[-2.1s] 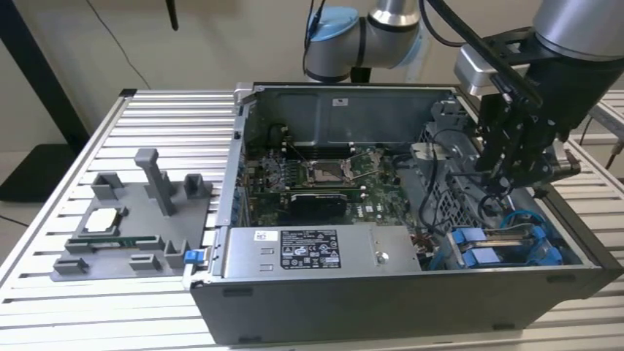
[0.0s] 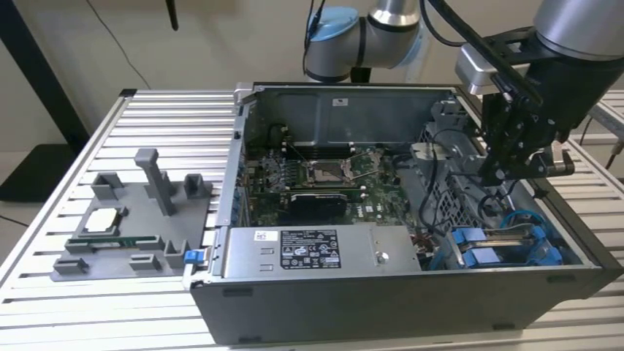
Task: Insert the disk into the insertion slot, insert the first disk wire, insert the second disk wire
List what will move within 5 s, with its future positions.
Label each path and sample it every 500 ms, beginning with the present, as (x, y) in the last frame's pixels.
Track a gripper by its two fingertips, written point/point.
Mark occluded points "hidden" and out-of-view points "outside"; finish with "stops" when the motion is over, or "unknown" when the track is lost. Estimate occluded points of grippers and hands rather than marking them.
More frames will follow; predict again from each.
black disk cable: (466, 176) (468, 177) (470, 178) (472, 179) (474, 180) stops
gripper: (490, 178)/(490, 178) (493, 180)/(493, 180) (496, 183)/(496, 183) (498, 186)/(498, 186) (500, 190)/(500, 190) (503, 193)/(503, 193) (504, 195)/(504, 195) stops

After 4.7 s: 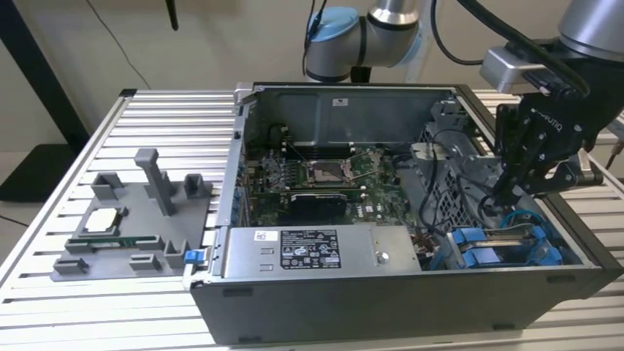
black disk cable: (476, 184) (476, 185) (477, 185) (479, 186) (482, 187) (484, 187) (486, 187) stops
gripper: (504, 197)/(504, 197) (503, 199)/(503, 199) (504, 201)/(504, 201) (507, 203)/(507, 203) (511, 205)/(511, 205) (514, 209)/(514, 209) (517, 213)/(517, 213) (518, 217)/(518, 217) stops

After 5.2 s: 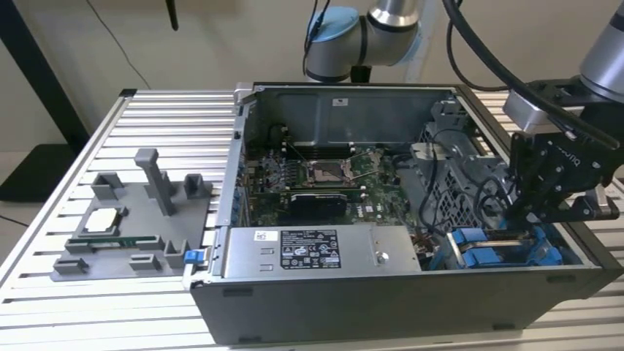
gripper: (517, 222)/(517, 222) (515, 223)/(515, 223) (514, 222)/(514, 222) (515, 222)/(515, 222) (517, 221)/(517, 221) (517, 222)/(517, 222) (516, 223)/(516, 223) (516, 223)/(516, 223) (517, 224)/(517, 224) (514, 228)/(514, 228) (502, 197)/(538, 252)

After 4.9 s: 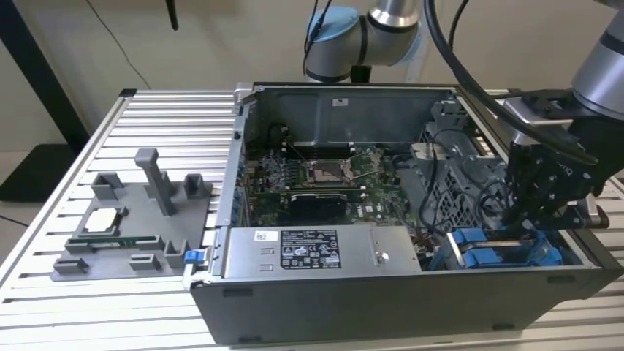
black disk cable: (491, 191) (492, 190) (493, 189) (494, 190) (495, 190) (497, 191) (498, 191) (498, 191) (500, 191) stops
gripper: (509, 217)/(522, 238) (506, 191)/(544, 246) (510, 186)/(549, 241) (512, 182)/(552, 238) (513, 180)/(554, 236) (514, 179)/(555, 235) (514, 179)/(555, 235) (515, 179)/(556, 235) (519, 179)/(561, 234) (524, 179)/(566, 234) (528, 178)/(572, 233)

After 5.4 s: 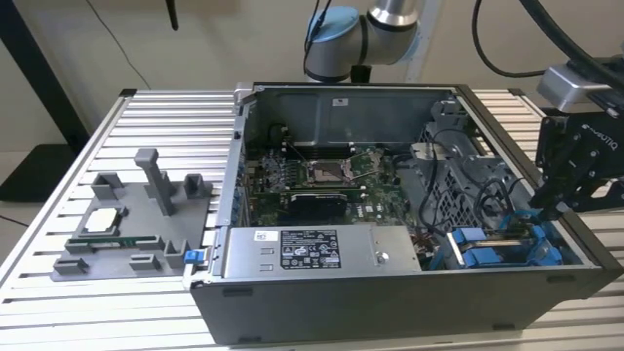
gripper: (530, 177)/(573, 232) (530, 173)/(573, 227) (530, 167)/(573, 220) (534, 165)/(578, 216) (534, 162)/(578, 214) (530, 160)/(574, 212) (533, 157)/(576, 208) (537, 150)/(577, 202) (540, 150)/(580, 202) (538, 151)/(577, 205) (537, 154)/(575, 208)

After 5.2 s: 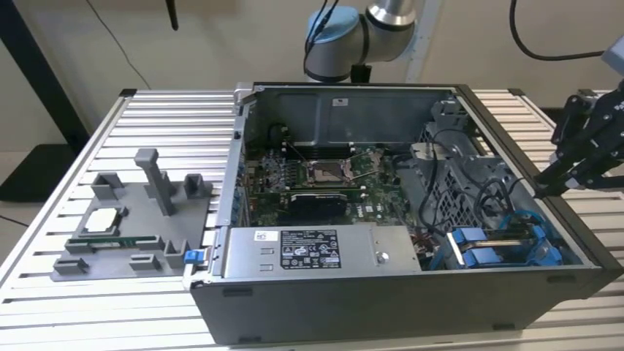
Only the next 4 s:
gripper: (537, 155)/(575, 209) (538, 156)/(575, 211) (535, 154)/(571, 209) (532, 154)/(567, 210) (532, 156)/(566, 212) (536, 155)/(571, 211) (534, 159)/(569, 215) (540, 192)/(540, 192) (539, 191)/(539, 191)

